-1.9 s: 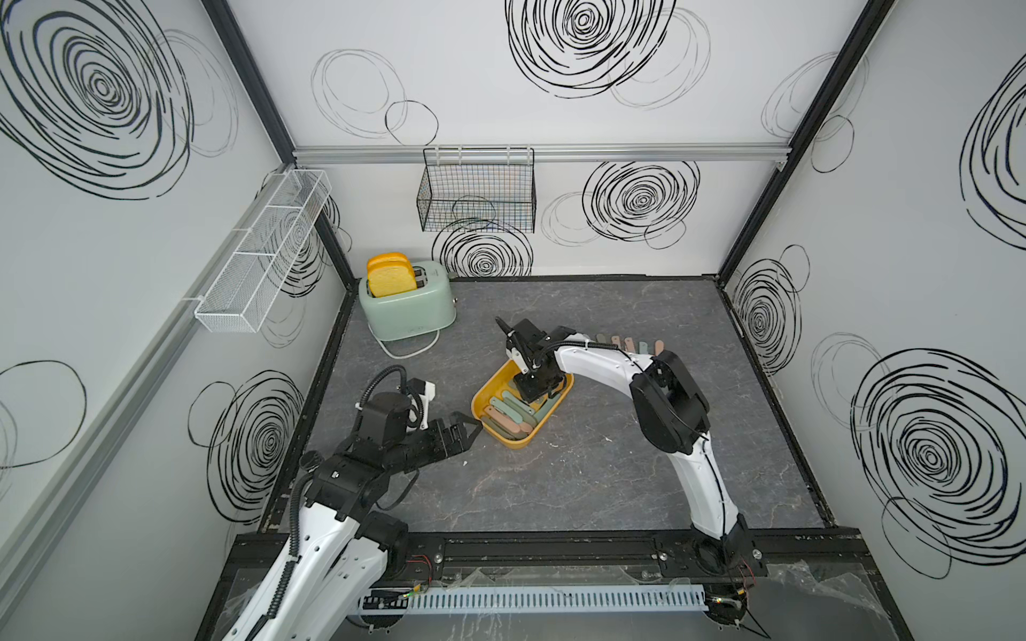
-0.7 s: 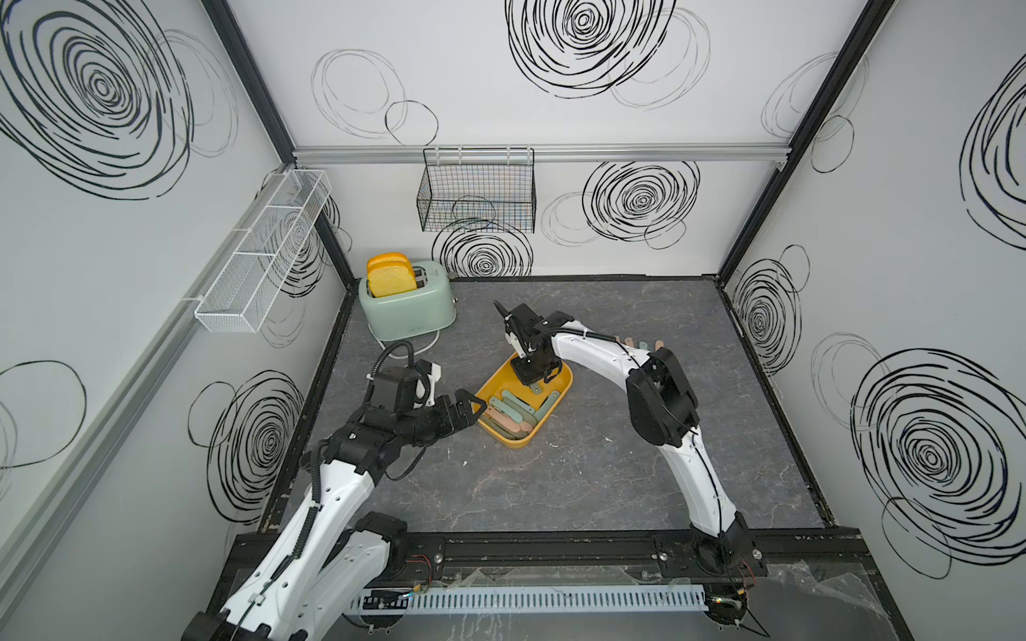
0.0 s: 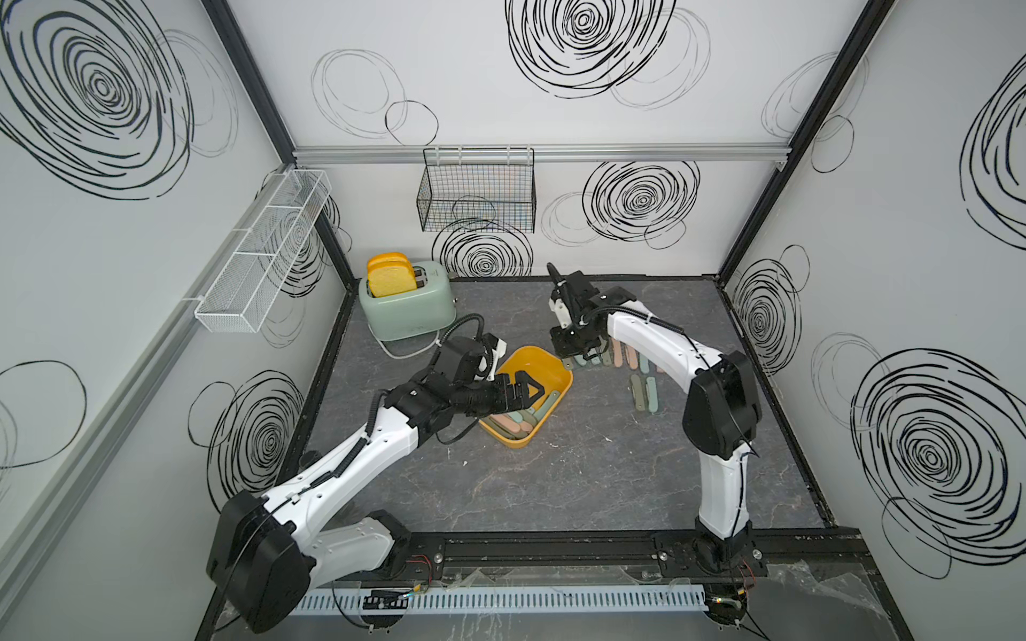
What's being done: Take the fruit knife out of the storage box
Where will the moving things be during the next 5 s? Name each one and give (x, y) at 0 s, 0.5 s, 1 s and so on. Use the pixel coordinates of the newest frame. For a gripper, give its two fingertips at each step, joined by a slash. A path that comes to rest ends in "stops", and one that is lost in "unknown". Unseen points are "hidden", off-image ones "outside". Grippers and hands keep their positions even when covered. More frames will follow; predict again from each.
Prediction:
olive green fruit knife: (577, 354) (632, 378) (625, 391) (624, 393) (624, 393) (624, 393) hidden hidden hidden hidden hidden
mint green fruit knife: (510, 412) hidden hidden hidden (510, 412) (510, 412) (511, 412) (517, 409) (526, 404) stops
left gripper: (543, 388)/(534, 404) (590, 407)/(579, 421) (598, 418)/(585, 431) (588, 410)/(575, 424) (554, 386)/(544, 402) (509, 404)/(500, 422) (487, 423)/(477, 443) (483, 428)/(472, 449) stops
right gripper: (566, 356)/(577, 353) (627, 380)/(638, 378) (620, 391)/(632, 389) (613, 386)/(628, 384) (593, 361)/(607, 358) (541, 391)/(555, 385) (512, 410)/(525, 404) stops

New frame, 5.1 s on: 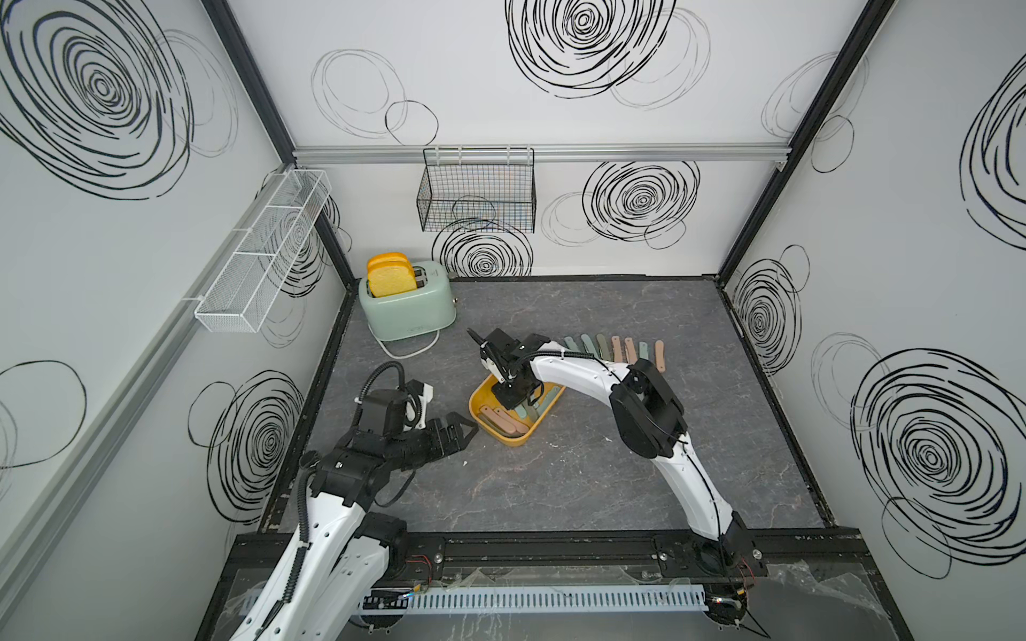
mint green fruit knife: (519, 404) (519, 396) (519, 388) (521, 383) (553, 371) (601, 377) (609, 393) stops
left gripper: (478, 425)/(468, 444) (480, 413)/(470, 432) (483, 402)/(473, 420) (499, 396)/(489, 412) (533, 396)/(523, 412) (575, 398)/(564, 412) (588, 410)/(577, 423) (576, 400)/(565, 413) (546, 387)/(535, 404) (514, 407)/(504, 424) (501, 412)/(491, 430)
right gripper: (510, 405)/(519, 401) (511, 396)/(520, 391) (511, 386)/(521, 381) (513, 383)/(523, 378) (547, 370)/(557, 366) (596, 375)/(606, 374) (604, 393)/(614, 391) (602, 386)/(616, 385) (585, 374)/(599, 371) (539, 376)/(552, 371) (532, 382)/(545, 378)

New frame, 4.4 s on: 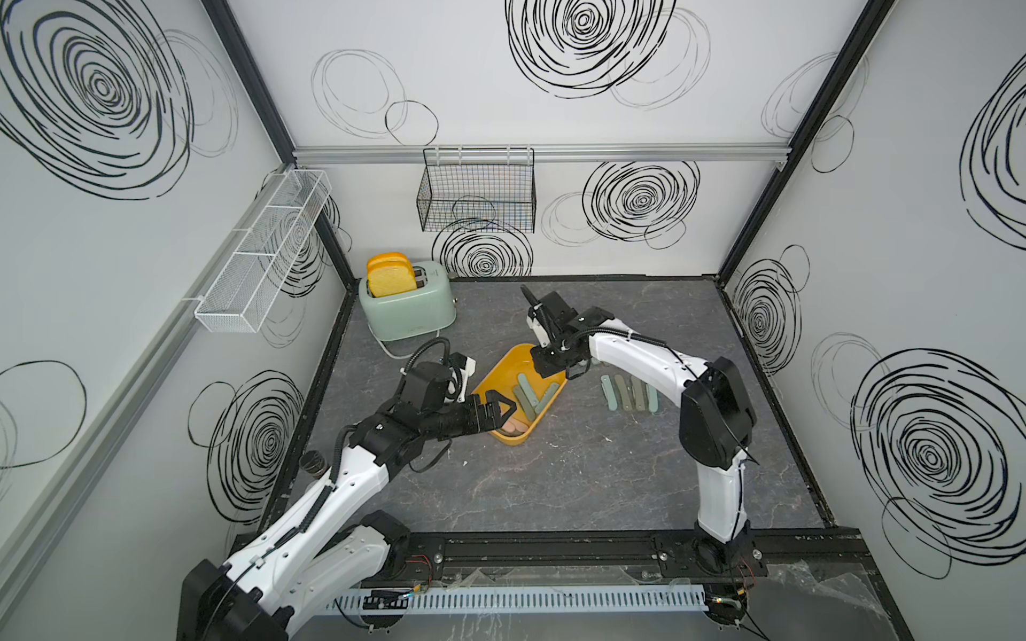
mint green fruit knife: (529, 391) (529, 391) (529, 391) (529, 391) (529, 391) (529, 390) (528, 387) (525, 380) (526, 371) (566, 362) (591, 379)
left gripper: (516, 405)/(507, 423) (503, 411)/(494, 429) (490, 417)/(481, 435) (483, 420)/(473, 439) (481, 422)/(472, 442) (480, 423)/(470, 442) (478, 423)/(469, 442) (480, 411)/(471, 429) (492, 395)/(483, 412) (533, 388)/(523, 403) (560, 391)/(549, 406)
right gripper: (540, 375)/(553, 370) (533, 381)/(546, 376) (527, 387)/(540, 383) (523, 390)/(535, 385) (520, 389)/(532, 385) (521, 392)/(531, 387) (520, 392)/(530, 387) (517, 383)/(526, 378) (519, 373)/(529, 368) (559, 361)/(570, 359) (586, 378)/(596, 376)

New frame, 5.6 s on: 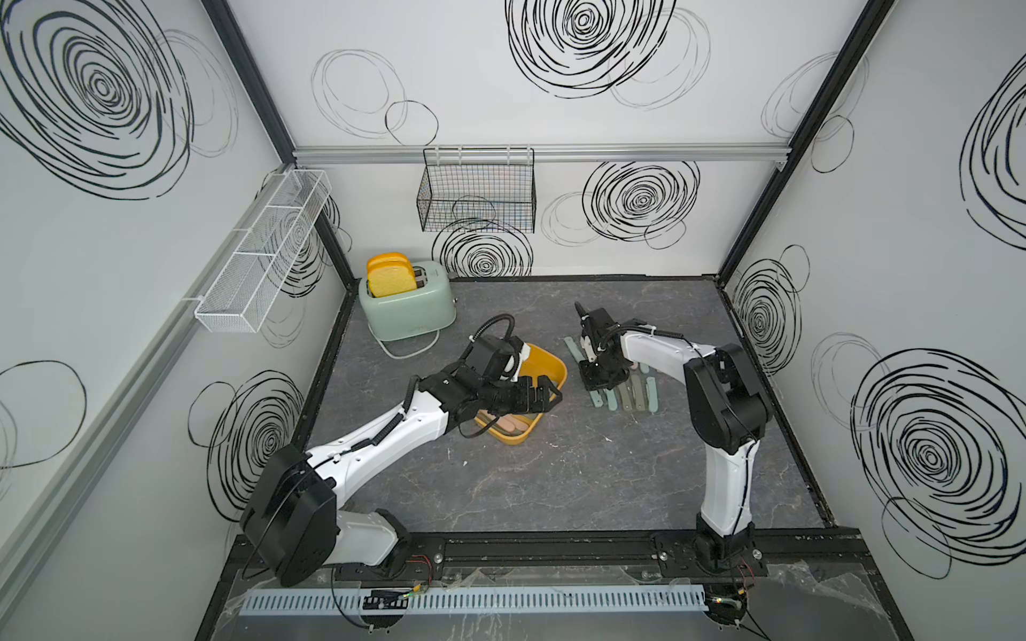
olive green fruit knife: (518, 409) (518, 409) (518, 409) (519, 407) (521, 404) (521, 401) (524, 381) (567, 351) (651, 365) (662, 387) (665, 393)
left gripper: (563, 394)/(551, 409) (548, 388)/(539, 402) (506, 403)/(497, 420) (479, 414)/(469, 433) (477, 416)/(467, 435) (478, 413)/(468, 431) (495, 389)/(486, 405) (532, 383)/(523, 399) (583, 383)/(572, 397) (601, 392)/(588, 405) (573, 396)/(563, 410)
right gripper: (587, 389)/(600, 386) (582, 369)/(596, 365) (539, 391)/(552, 385) (513, 406)/(525, 400) (513, 407)/(523, 402) (511, 401)/(521, 396) (516, 381)/(526, 377) (558, 351)/(569, 348) (643, 369)/(654, 367) (655, 385)/(666, 383) (629, 378)/(642, 376)

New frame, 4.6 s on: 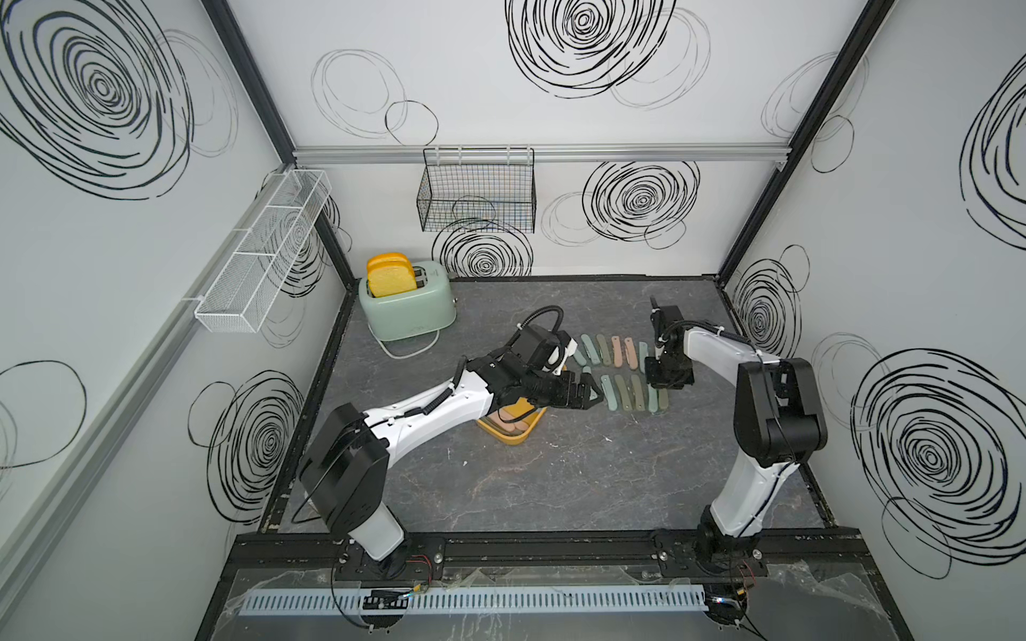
left gripper: (604, 394)/(592, 407) (566, 396)/(556, 411) (527, 399)/(520, 414) (504, 403)/(500, 420) (495, 397)/(493, 416) (497, 379)/(498, 398) (506, 352)/(508, 371) (506, 339)/(508, 359) (486, 355)/(487, 377) (460, 398)/(457, 424) (456, 412)/(453, 438)
right gripper: (657, 388)/(669, 386) (622, 375)/(635, 373) (587, 363)/(601, 360) (563, 367)/(577, 364) (564, 376)/(576, 372) (571, 384)/(581, 380) (577, 393)/(587, 389) (576, 388)/(587, 383) (553, 371)/(568, 366) (518, 404)/(531, 398) (512, 409)/(524, 404)

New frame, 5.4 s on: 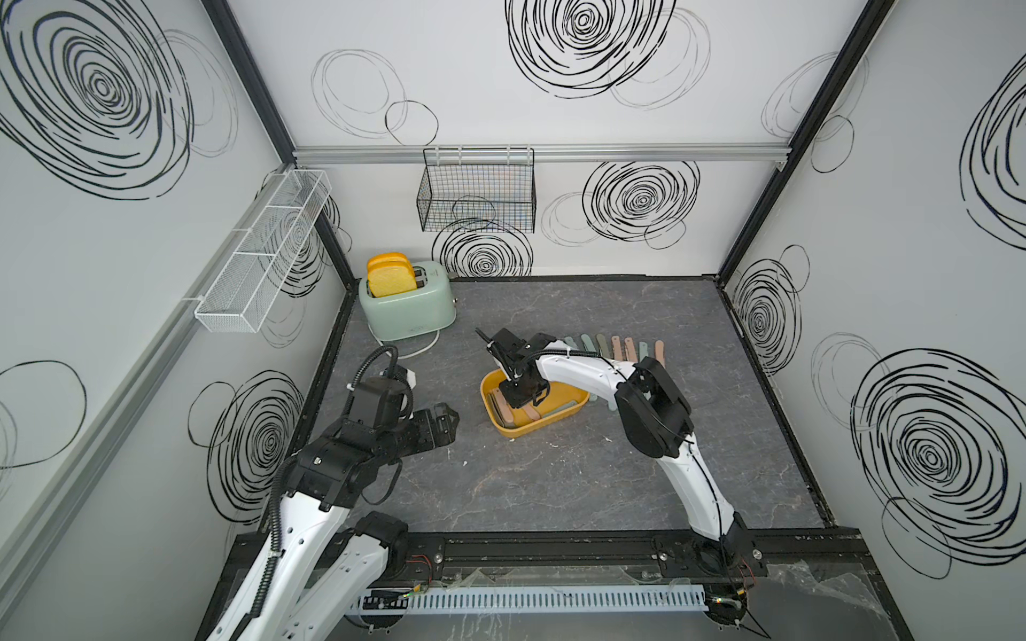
pink fruit knife: (527, 405) (530, 391) (540, 376) (567, 389) (608, 428) (624, 444) stops
left gripper: (459, 413)/(455, 439) (467, 403)/(463, 428) (490, 392)/(485, 414) (526, 401)/(520, 422) (559, 421)/(549, 442) (571, 429)/(559, 450) (559, 381)/(559, 407) (516, 415)/(503, 410) (511, 409)/(500, 407) stops
right gripper: (518, 404)/(527, 399) (521, 388)/(531, 384) (532, 373)/(542, 368) (559, 385)/(569, 381) (602, 421)/(611, 419) (616, 436)/(630, 434) (598, 397)/(598, 375) (596, 388)/(598, 364) (600, 389)/(601, 365) (604, 388)/(606, 364) (609, 385)/(611, 362)

